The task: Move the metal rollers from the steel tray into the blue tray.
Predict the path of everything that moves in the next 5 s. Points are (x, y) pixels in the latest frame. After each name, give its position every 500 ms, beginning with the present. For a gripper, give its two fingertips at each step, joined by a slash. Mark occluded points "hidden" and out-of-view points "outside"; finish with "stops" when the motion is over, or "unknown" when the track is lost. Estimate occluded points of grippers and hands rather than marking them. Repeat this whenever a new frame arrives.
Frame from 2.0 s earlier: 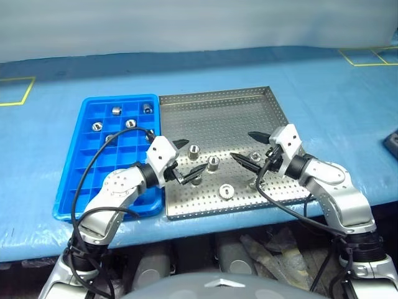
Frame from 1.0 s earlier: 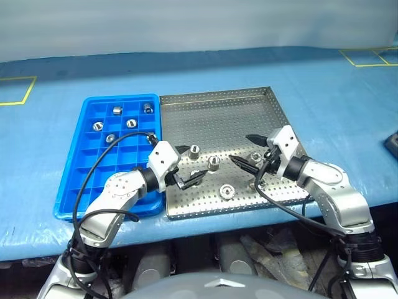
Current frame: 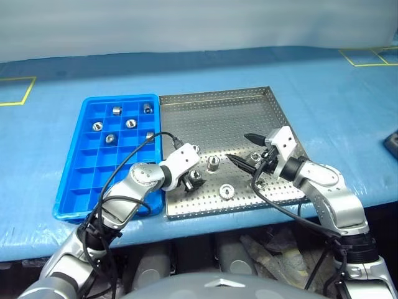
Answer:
metal roller: (196, 177) (195, 176) (165, 168) (115, 157) (91, 154) hidden hidden (87, 160) (84, 162) (81, 164) hidden
metal roller: (194, 152) (194, 152) (197, 152) (202, 152) (204, 152) (202, 152) (199, 152) (193, 151) (192, 153) (183, 153) (141, 150)
metal roller: (213, 163) (213, 163) (216, 164) (221, 165) (222, 166) (220, 165) (217, 165) (212, 163) (210, 162) (209, 162) (213, 163)
metal roller: (257, 184) (257, 184) (260, 185) (265, 188) (267, 188) (265, 188) (262, 186) (256, 183) (254, 181) (253, 181) (257, 183)
metal roller: (226, 192) (226, 192) (229, 193) (234, 194) (235, 195) (233, 194) (231, 194) (226, 192) (224, 191) (223, 190) (227, 192)
left gripper: (193, 167)/(206, 181) (194, 170)/(204, 178) (163, 163)/(174, 168) (111, 152)/(124, 154) (86, 150)/(102, 149) (84, 148)/(110, 148) (110, 143)/(141, 146) (182, 136)/(202, 146) (185, 144)/(200, 152) (178, 150)/(190, 155) (136, 148)/(149, 152)
right gripper: (243, 135)/(226, 154) (244, 135)/(226, 153) (238, 134)/(221, 154) (226, 133)/(212, 155) (221, 133)/(208, 156) (221, 133)/(207, 155) (226, 133)/(211, 155) (237, 135)/(220, 156) (239, 135)/(220, 156) (238, 135)/(219, 156) (229, 136)/(212, 157)

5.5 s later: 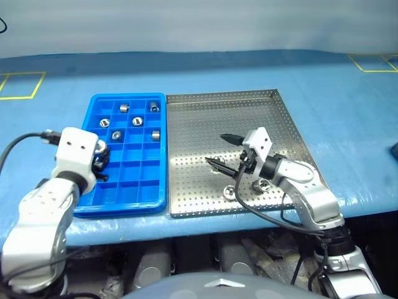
metal roller: hidden hidden (103, 151) (96, 156) (88, 161) (74, 170) (71, 172) (71, 172) (80, 164) hidden hidden
metal roller: (99, 148) (93, 174) (91, 194) (86, 197) (79, 202) (68, 214) (65, 216) (65, 216) hidden hidden hidden
metal roller: (217, 164) (221, 165) (224, 165) (218, 164) (213, 164) (203, 163) (200, 163) (195, 155) (129, 144) (115, 158) (112, 169)
metal roller: hidden hidden hidden hidden (253, 159) (241, 155) (239, 154) (239, 154) (245, 157) hidden hidden
metal roller: (261, 186) (265, 188) (267, 189) (263, 187) (257, 184) (245, 179) (243, 178) (243, 178) hidden (264, 188) (264, 188)
metal roller: (230, 193) (234, 194) (235, 195) (231, 194) (226, 192) (217, 189) (215, 189) (215, 189) (222, 191) (230, 193) (232, 194)
left gripper: (95, 146)/(109, 149) (88, 168)/(103, 169) (86, 188)/(102, 187) (145, 160)/(167, 171) (187, 148)/(210, 165) (195, 152)/(214, 168) (198, 156)/(211, 164) (192, 150)/(204, 156) (127, 138)/(141, 141) (112, 151)/(126, 154) (103, 158)/(124, 161)
right gripper: (220, 136)/(205, 158) (212, 139)/(200, 163) (206, 143)/(197, 170) (225, 140)/(211, 164) (241, 140)/(223, 163) (243, 142)/(225, 164) (243, 140)/(225, 163) (242, 140)/(224, 163) (216, 142)/(201, 169) stops

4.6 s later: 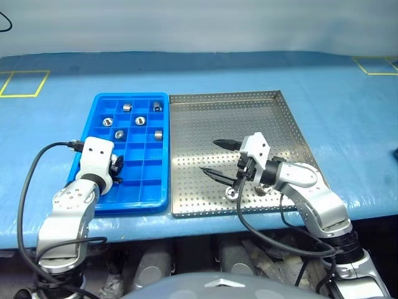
metal roller: hidden hidden hidden (87, 162) (80, 166) (81, 165) (81, 165) hidden (104, 151) stops
metal roller: (113, 161) (112, 172) hidden (101, 180) (95, 185) (96, 184) (96, 184) hidden (116, 171) stops
metal roller: hidden hidden hidden (251, 158) (245, 156) (247, 156) (239, 150) (197, 124) (145, 135) (141, 142) (144, 143)
metal roller: (264, 188) (264, 188) (262, 186) (255, 183) (250, 180) (251, 181) (252, 181) (259, 184) hidden (269, 192) (269, 192)
metal roller: (232, 194) (232, 194) (231, 193) (225, 192) (220, 190) (221, 190) (223, 190) (228, 192) (234, 197) hidden hidden
left gripper: (109, 154)/(123, 156) (101, 159)/(124, 162) (144, 135)/(171, 147) (186, 137)/(206, 157) (194, 150)/(211, 175) (192, 151)/(209, 176) (181, 150)/(199, 174) (127, 145)/(155, 163) (116, 169)/(143, 184) (120, 167)/(150, 181) (121, 167)/(151, 181)
right gripper: (213, 141)/(200, 168) (213, 141)/(200, 168) (227, 139)/(211, 162) (246, 139)/(227, 157) (253, 144)/(235, 155) (250, 148)/(237, 156) (242, 144)/(230, 151) (195, 117)/(186, 128) (141, 128)/(135, 141) (138, 135)/(131, 148) (141, 135)/(135, 148)

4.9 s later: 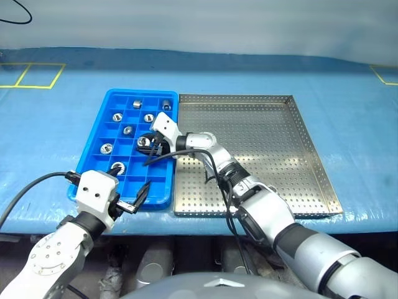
metal roller: (106, 149) (105, 149) (104, 149) (107, 147) (109, 147) (98, 153) (89, 158) (89, 158) (85, 161) (106, 149) (107, 148)
metal roller: (118, 168) (117, 169) (115, 169) (118, 167) (120, 167) (110, 172) (103, 177) (103, 177) (99, 180) (118, 169) (118, 168)
metal roller: (144, 143) (143, 142) (139, 140) (142, 146) (144, 150) (134, 154) (126, 157) (126, 157) hidden (141, 151) (142, 151)
metal roller: (269, 192) hidden hidden hidden hidden hidden (255, 184) (256, 181) (238, 133) (162, 138) (162, 150)
metal roller: hidden hidden (234, 198) hidden (236, 200) (229, 196) (224, 192) (224, 192) (222, 191) (236, 197) (236, 197)
left gripper: (121, 167)/(150, 181) (122, 169)/(151, 183) (122, 171)/(151, 184) (124, 170)/(154, 184) (137, 157)/(165, 174) (161, 150)/(186, 170) (181, 145)/(203, 167) (180, 144)/(201, 166) (160, 153)/(183, 174) (112, 165)/(141, 179) (112, 167)/(142, 180)
right gripper: (141, 135)/(136, 148) (141, 135)/(135, 148) (138, 132)/(131, 147) (139, 128)/(131, 148) (152, 111)/(144, 137) (210, 145)/(199, 165) (256, 172)/(245, 189) (257, 173)/(248, 184) (239, 126)/(230, 138) (161, 130)/(156, 145) (159, 136)/(154, 154)

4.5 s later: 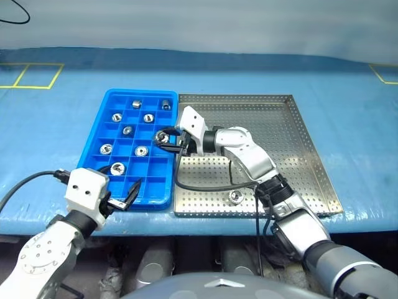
metal roller: (106, 149) (107, 148) (108, 147) (106, 149) (99, 153) (92, 156) (93, 156) (93, 156) (103, 151) (112, 146) (123, 141)
metal roller: hidden hidden hidden hidden hidden (80, 199) (81, 199) (81, 199) (89, 192) (97, 186) (106, 179)
metal roller: (118, 169) (118, 168) (119, 167) (117, 168) (111, 172) (105, 176) (106, 175) (106, 175) (114, 170) (123, 166) (131, 161)
metal roller: (141, 151) (142, 151) (143, 150) (141, 151) (135, 153) (128, 156) (129, 155) (129, 155) (138, 152) (147, 149) (155, 146)
metal roller: (162, 138) (162, 150) (161, 163) (159, 168) hidden hidden hidden hidden hidden hidden hidden
metal roller: (236, 197) (236, 197) (236, 197) (235, 197) (231, 195) (226, 194) (227, 193) (228, 196) (196, 186) (165, 176) (135, 174)
left gripper: (112, 165)/(141, 179) (112, 167)/(142, 180) (113, 168)/(143, 181) (126, 168)/(153, 183) (156, 165)/(178, 186) (181, 163)/(199, 189) (181, 166)/(200, 192) (180, 165)/(198, 191) (154, 176)/(177, 197) (128, 186)/(156, 203) (108, 196)/(141, 209)
right gripper: (161, 130)/(156, 145) (159, 136)/(154, 154) (156, 143)/(152, 163) (169, 144)/(164, 165) (204, 155)/(196, 174) (231, 168)/(222, 186) (226, 181)/(219, 197) (225, 184)/(221, 192) (192, 175)/(189, 184) (159, 165)/(157, 176) (129, 163)/(127, 175)

